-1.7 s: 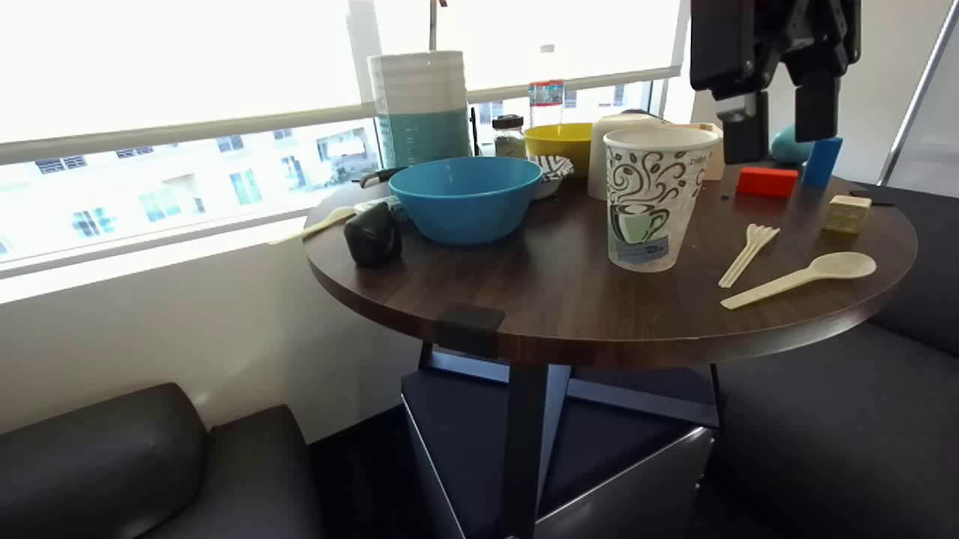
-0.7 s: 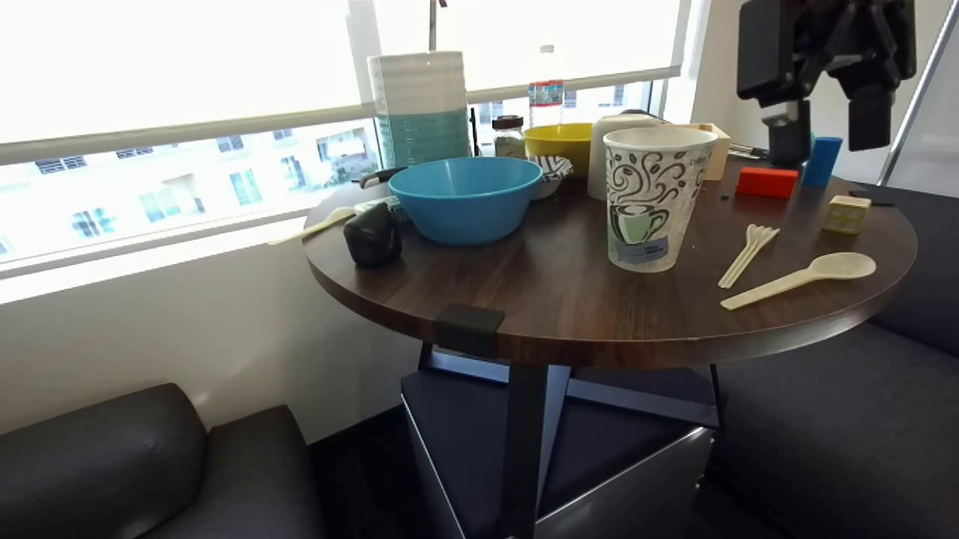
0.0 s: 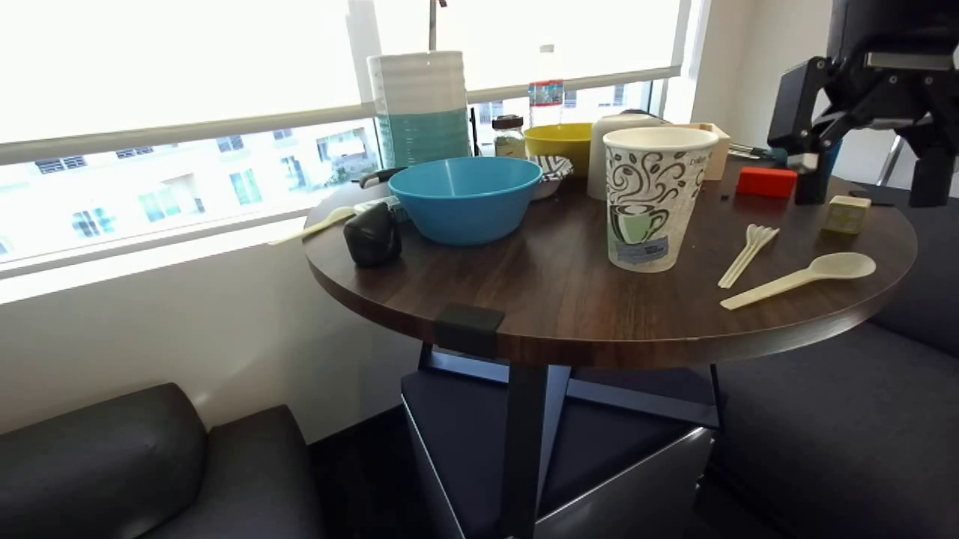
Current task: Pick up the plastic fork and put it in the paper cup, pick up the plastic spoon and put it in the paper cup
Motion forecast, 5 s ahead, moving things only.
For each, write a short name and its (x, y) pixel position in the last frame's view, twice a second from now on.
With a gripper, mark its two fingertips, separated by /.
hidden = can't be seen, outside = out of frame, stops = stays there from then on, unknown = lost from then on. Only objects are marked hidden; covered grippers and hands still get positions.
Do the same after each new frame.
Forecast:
cream plastic fork: (749, 255) (749, 255) (749, 255) (749, 255) (749, 253) (745, 248) (706, 196) (718, 141) (723, 94) (684, 109) (646, 125)
patterned paper cup: (655, 196) (655, 196) (655, 196) (655, 196) (654, 196) (651, 196) (630, 189) stops
gripper: (922, 207)/(814, 207) (858, 213)/(750, 199) (850, 212)/(743, 197) (815, 230)/(724, 216) (788, 239)/(747, 232) (766, 229)/(754, 227) (743, 191)/(742, 190) (768, 121)/(767, 121) (765, 32)/(763, 32) outside (643, 12)/(641, 12)

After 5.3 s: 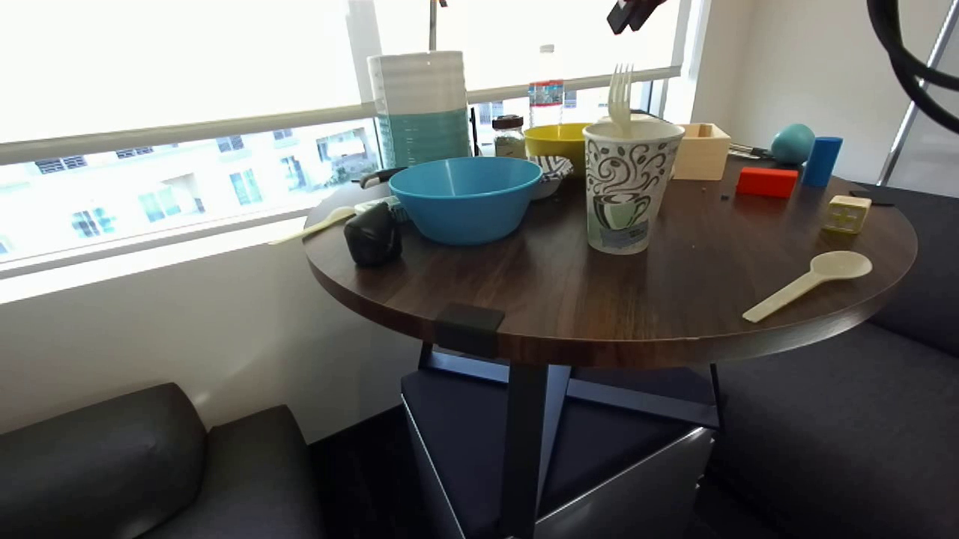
cream plastic fork: (620, 135) (607, 166) stops
gripper: (628, 21)/(614, 23) (661, 13)/(610, 16) outside (900, 70)/(793, 76) (931, 176)/(809, 175) (937, 196)/(810, 192) (946, 244)/(803, 229) (877, 245)/(750, 219) (869, 270)/(744, 247) (870, 283)/(745, 262) (834, 283)/(752, 267)

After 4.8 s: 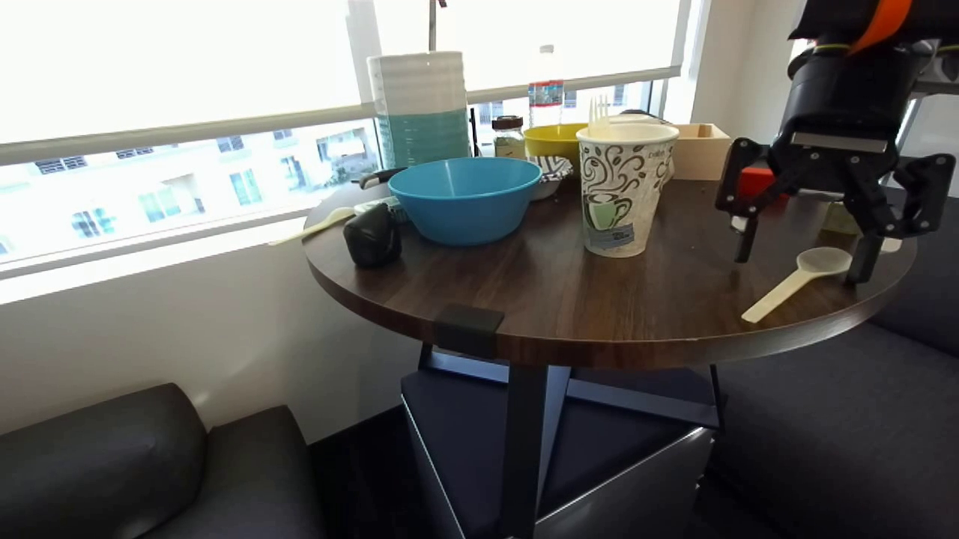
cream plastic spoon: (799, 281) (791, 255) (783, 228) (774, 180) (722, 71) (651, 48) (626, 77) (618, 126) (614, 166) stops
gripper: (852, 284)/(746, 265) (802, 277)/(762, 269) (781, 267)/(757, 262) (785, 179)/(762, 175) (743, 53)/(722, 48) (658, 7)/(639, 1) (627, 63)/(610, 60) (636, 92)/(606, 90) (674, 58)/(603, 50) outside outside

